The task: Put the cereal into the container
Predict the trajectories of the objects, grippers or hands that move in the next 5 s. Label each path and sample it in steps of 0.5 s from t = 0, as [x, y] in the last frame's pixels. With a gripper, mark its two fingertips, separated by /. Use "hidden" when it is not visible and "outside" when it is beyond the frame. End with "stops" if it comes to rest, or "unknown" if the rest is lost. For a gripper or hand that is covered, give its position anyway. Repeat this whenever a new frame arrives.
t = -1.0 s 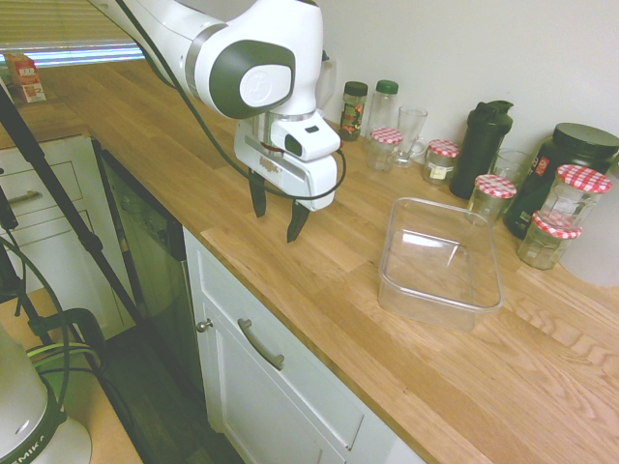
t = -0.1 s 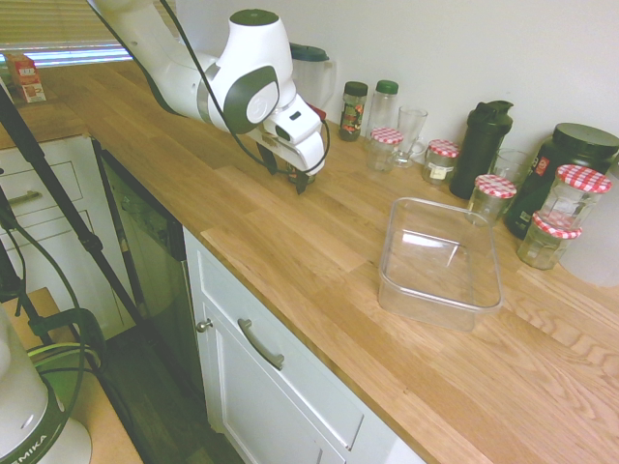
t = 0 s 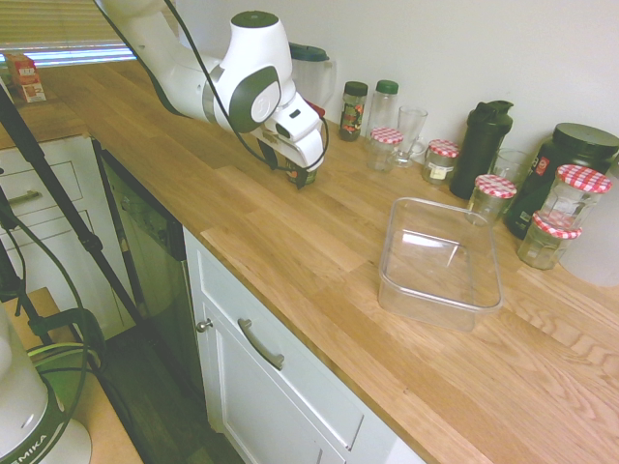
green cereal cup: [301, 165] [301, 165] [301, 165] [299, 163] [298, 162] [321, 117] [374, 142] [437, 187] [445, 248] [441, 265] [431, 266]
gripper: [300, 187]/[275, 169] [306, 179]/[280, 164] [309, 177]/[284, 163] [307, 174]/[282, 160] [304, 174]/[284, 163] [325, 129]/[305, 116] [386, 161]/[364, 144] [447, 214]/[424, 190] [455, 262]/[433, 235] [446, 289]/[426, 262] [433, 285]/[416, 257]

